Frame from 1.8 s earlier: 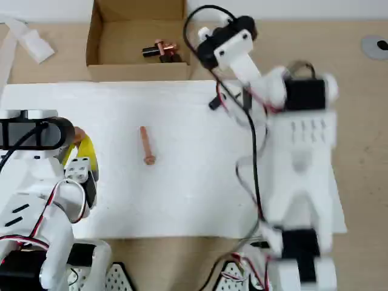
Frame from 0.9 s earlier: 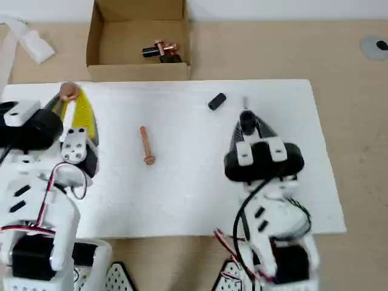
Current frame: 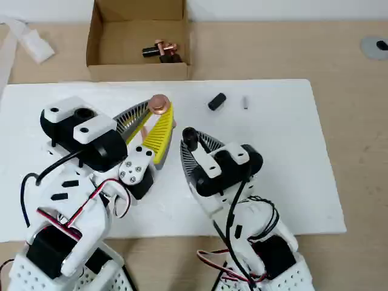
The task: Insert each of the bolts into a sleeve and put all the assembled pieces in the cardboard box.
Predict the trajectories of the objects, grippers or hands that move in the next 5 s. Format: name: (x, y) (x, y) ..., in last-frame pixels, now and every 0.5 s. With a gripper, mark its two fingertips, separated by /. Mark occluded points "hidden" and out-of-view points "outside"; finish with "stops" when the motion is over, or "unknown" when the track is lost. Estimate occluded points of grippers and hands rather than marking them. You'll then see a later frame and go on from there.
copper bolt: (166, 113) (173, 120) (179, 126) (184, 132) (184, 132) (183, 129) (181, 124) (177, 118) (179, 119) (180, 121) (182, 122)
left gripper: (152, 103)/(170, 104) (159, 109)/(177, 111) (167, 116)/(185, 118) (173, 121)/(190, 124) (172, 121)/(190, 125) (170, 118)/(188, 122) (169, 113)/(187, 116) (164, 107)/(182, 109) (166, 109)/(183, 111) (168, 110)/(185, 112) (170, 112)/(187, 114)

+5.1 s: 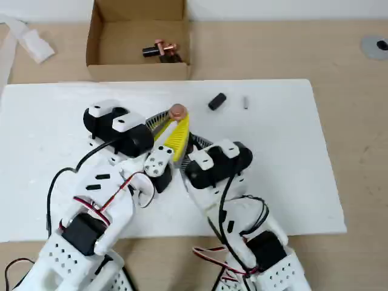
copper bolt: (182, 122) (185, 126) (184, 122) (186, 136) hidden hidden hidden hidden hidden hidden hidden
left gripper: (170, 112)/(187, 114) (175, 114)/(192, 119) (175, 116)/(192, 118) (164, 121)/(180, 124) (133, 127)/(148, 129) (88, 133)/(102, 134) (44, 138)/(56, 138) (40, 147)/(52, 146) (45, 156)/(58, 155) (47, 160)/(61, 159) (47, 160)/(61, 159)
right gripper: (181, 144)/(195, 136) (181, 144)/(195, 136) (181, 144)/(194, 136) (179, 145)/(194, 136) (174, 122)/(187, 115) (165, 85)/(177, 79) (156, 48)/(166, 43) (155, 46)/(165, 41) (156, 52)/(167, 49) (157, 57)/(167, 54) (156, 59)/(167, 56)

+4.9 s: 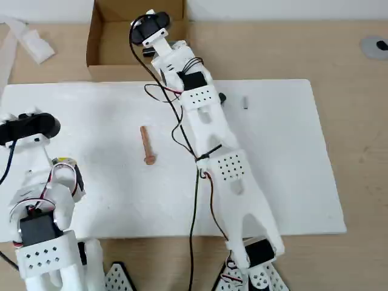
copper bolt: (147, 146) (147, 146) (147, 146) (147, 146) (147, 146) (147, 146) (147, 146) (146, 146) (145, 147) (144, 148) (133, 138)
left gripper: (47, 160)/(61, 159) (47, 162)/(61, 161) (43, 161)/(56, 159) (43, 160)/(57, 158) (49, 161)/(65, 157) (76, 158)/(95, 151) (113, 152)/(136, 141) (136, 149)/(159, 137) (135, 149)/(154, 142) (136, 151)/(150, 148) (127, 143)/(137, 142)
right gripper: (156, 59)/(167, 56) (156, 59)/(167, 56) (157, 60)/(172, 55) (161, 61)/(178, 55) (173, 67)/(190, 60) (199, 79)/(218, 73) (234, 94)/(254, 90) (255, 107)/(276, 105) (255, 117)/(274, 115) (256, 124)/(273, 123) (256, 124)/(273, 123)

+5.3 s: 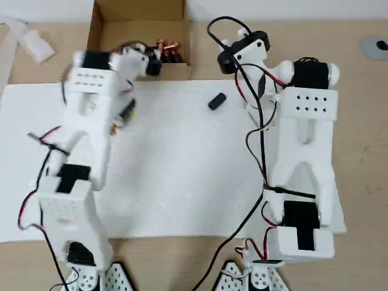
copper bolt: (117, 120) (118, 102) (117, 139) (120, 147) (120, 151) (120, 153) stops
left gripper: (109, 125)/(119, 126) (104, 100)/(107, 113) (106, 136)/(108, 148) (110, 144)/(112, 154) (111, 146)/(115, 154) (109, 145)/(122, 144) (107, 144)/(129, 133) (104, 153)/(124, 136) (101, 168)/(110, 147) (104, 162)/(105, 150) (107, 167)/(106, 153)
right gripper: (256, 124)/(273, 123) (254, 129)/(270, 130) (257, 127)/(273, 128) (267, 125)/(283, 126) (268, 124)/(284, 125) (268, 124)/(285, 125) (268, 123)/(285, 124) (269, 123)/(286, 124) (269, 123)/(286, 124) (269, 123)/(286, 124) (266, 126)/(283, 127)

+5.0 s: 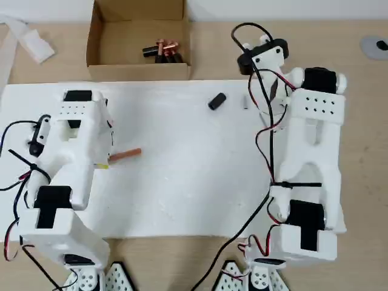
copper bolt: (120, 156) (119, 156) (118, 156) (101, 133) (85, 110) (89, 101) (90, 115) (87, 138) (87, 132) stops
black sleeve: (217, 101) (217, 101) (217, 101) (217, 101) (217, 101) (217, 101) (217, 101) (217, 101) (219, 102) (223, 110) (222, 107)
left gripper: (107, 167)/(106, 153) (106, 164)/(106, 152) (105, 162)/(106, 152) (91, 130)/(97, 124) (76, 99)/(89, 96) (82, 87)/(96, 84) (83, 101)/(99, 98) (80, 126)/(96, 124) (79, 120)/(96, 119) stops
right gripper: (266, 126)/(283, 127) (266, 126)/(283, 127) (266, 126)/(283, 127) (238, 118)/(256, 117) (210, 109)/(230, 107) (209, 116)/(228, 109) (209, 115)/(228, 109) (208, 103)/(226, 107) (211, 99)/(225, 106) (217, 105)/(230, 111) (218, 103)/(230, 109)

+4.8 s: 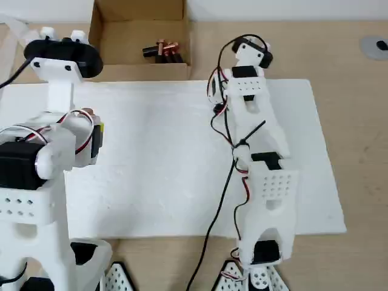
copper bolt: (87, 132) (87, 132) (85, 132) (80, 119) (75, 107) (97, 97) (138, 96) (145, 102) (152, 108) (156, 119) (162, 127)
black sleeve: (222, 107) (222, 109) (229, 99) (235, 118) (240, 136) (234, 141) (212, 135) (193, 141) (173, 147) stops
left gripper: (79, 120)/(96, 119) (79, 120)/(96, 119) (77, 122)/(93, 121) (69, 108)/(86, 106) (61, 95)/(79, 91) (81, 85)/(100, 81) (120, 84)/(141, 81) (128, 91)/(147, 89) (135, 98)/(154, 97) (139, 108)/(159, 108) (146, 115)/(165, 116)
right gripper: (218, 102)/(230, 109) (218, 104)/(229, 110) (222, 94)/(236, 100) (228, 115)/(242, 116) (233, 136)/(248, 133) (227, 142)/(242, 135) (204, 135)/(220, 127) (185, 142)/(200, 132) (166, 149)/(180, 138) stops

